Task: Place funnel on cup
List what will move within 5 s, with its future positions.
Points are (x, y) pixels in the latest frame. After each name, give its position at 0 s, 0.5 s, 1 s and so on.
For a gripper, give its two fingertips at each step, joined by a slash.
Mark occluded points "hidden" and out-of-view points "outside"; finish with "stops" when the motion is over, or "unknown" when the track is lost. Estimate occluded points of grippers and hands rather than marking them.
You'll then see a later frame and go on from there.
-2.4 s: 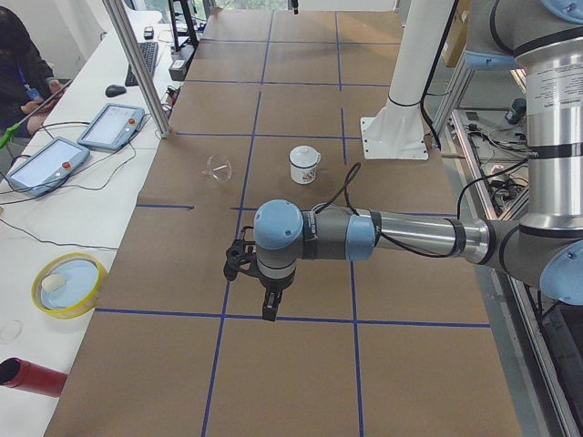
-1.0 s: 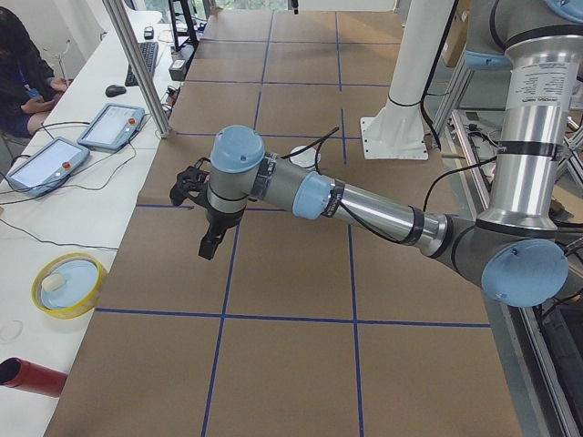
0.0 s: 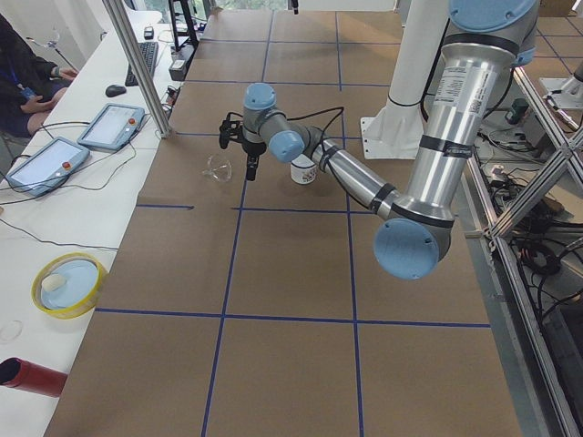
white round lid: (304, 156) (304, 156) (304, 156) (304, 156) (304, 156) (304, 156) (307, 157) (312, 159) (316, 161) (317, 175) (314, 197)
robot's left gripper: (250, 181)/(253, 159) (279, 158)/(277, 140) (296, 154)/(293, 138) (302, 156)/(298, 140) (304, 158)/(301, 143) (306, 157)/(303, 144) (308, 151)/(307, 145) (312, 137)/(311, 131) (319, 155)/(319, 148) (318, 183)/(318, 176) (316, 198)/(316, 191)

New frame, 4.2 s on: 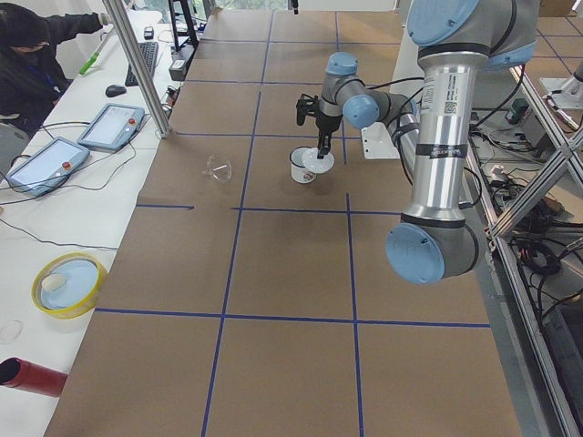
white round lid: (318, 161) (316, 183) (314, 198) stops
clear funnel: (219, 168) (219, 168) (219, 168) (219, 168) (219, 168) (219, 168) (219, 168) (219, 168) (219, 168) (218, 168) (220, 156)
robot's left gripper: (319, 166)/(319, 159) (318, 191)/(318, 183) (316, 199)/(316, 191) (316, 201)/(316, 186) (305, 187)/(304, 167) (275, 163)/(267, 141) (244, 160)/(229, 141) (225, 163)/(209, 147) (216, 165)/(201, 150) (209, 160)/(205, 156) (204, 136)/(204, 135)

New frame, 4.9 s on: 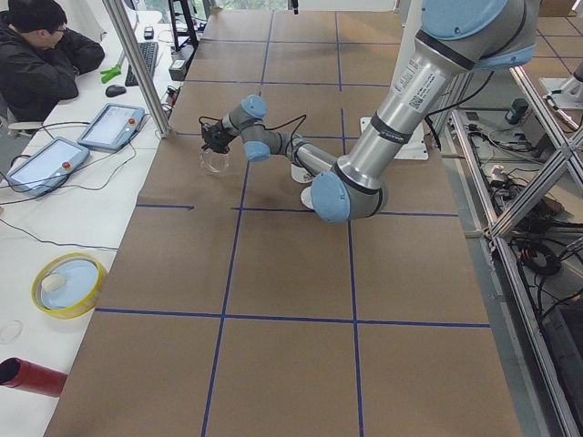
clear funnel: (215, 160) (238, 142) (262, 123) (287, 128) (301, 139) (303, 148) (305, 154) stops
robot's left gripper: (204, 143)/(203, 142) (221, 114)/(220, 113) (257, 108)/(256, 108) (285, 124)/(284, 124) (293, 135)/(293, 135) (298, 143)/(297, 142) (298, 148)/(298, 148) (299, 148)/(298, 148) (299, 147)/(298, 147) (300, 149)/(296, 143) (292, 146)/(287, 131)

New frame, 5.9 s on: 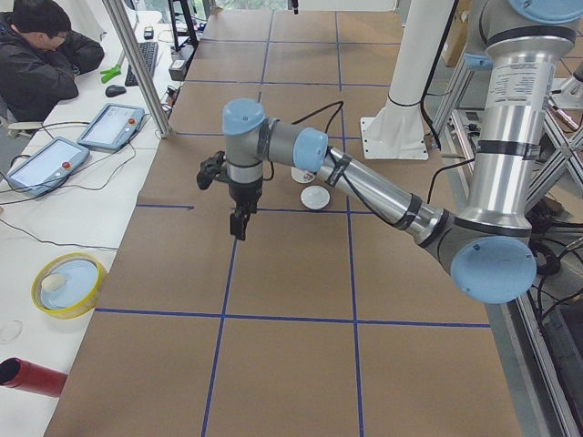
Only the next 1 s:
robot's left gripper: (241, 240)/(252, 216) (250, 333)/(264, 299) (256, 347)/(270, 312)

